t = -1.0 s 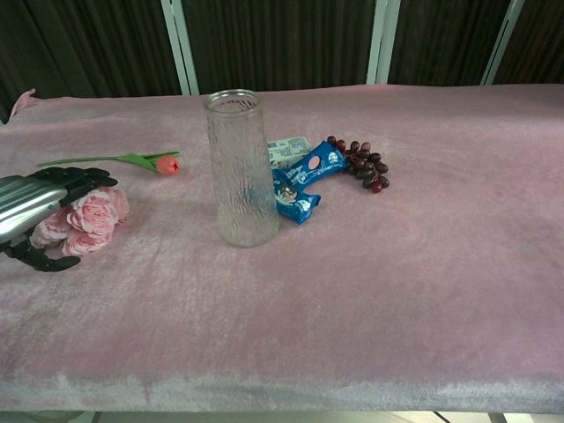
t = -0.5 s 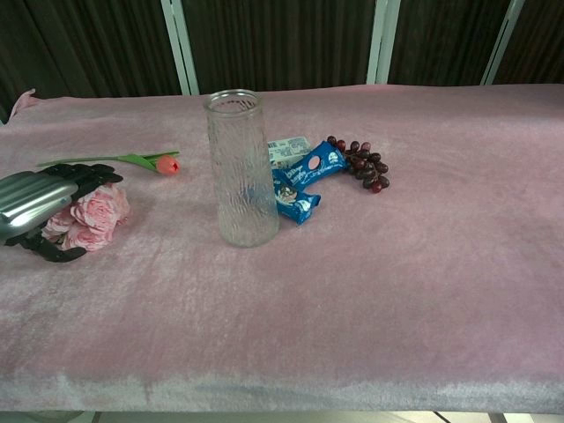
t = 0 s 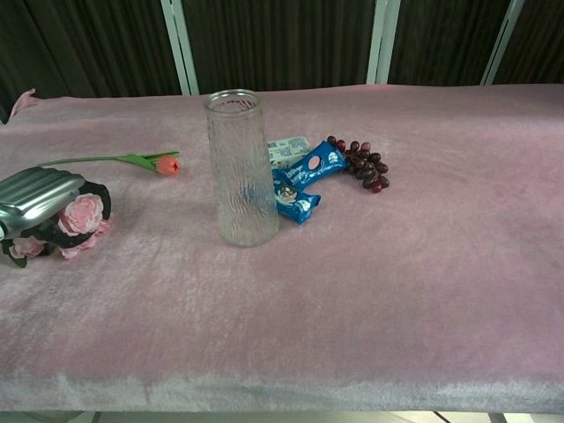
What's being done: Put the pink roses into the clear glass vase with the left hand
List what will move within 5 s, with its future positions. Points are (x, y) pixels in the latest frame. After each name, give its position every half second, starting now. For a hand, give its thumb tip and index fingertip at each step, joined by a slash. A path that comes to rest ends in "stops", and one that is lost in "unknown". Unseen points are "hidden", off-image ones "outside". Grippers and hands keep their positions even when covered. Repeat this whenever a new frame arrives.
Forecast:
pink rose bouquet: (58, 225) (37, 183) (26, 66) hidden hidden (176, 9) (201, 42) (227, 55) (238, 55) (243, 53) (244, 53)
left five-fingered robot hand: (93, 232)/(106, 218) (76, 162)/(81, 156) outside outside outside outside outside outside (280, 3)/(286, 0) outside outside

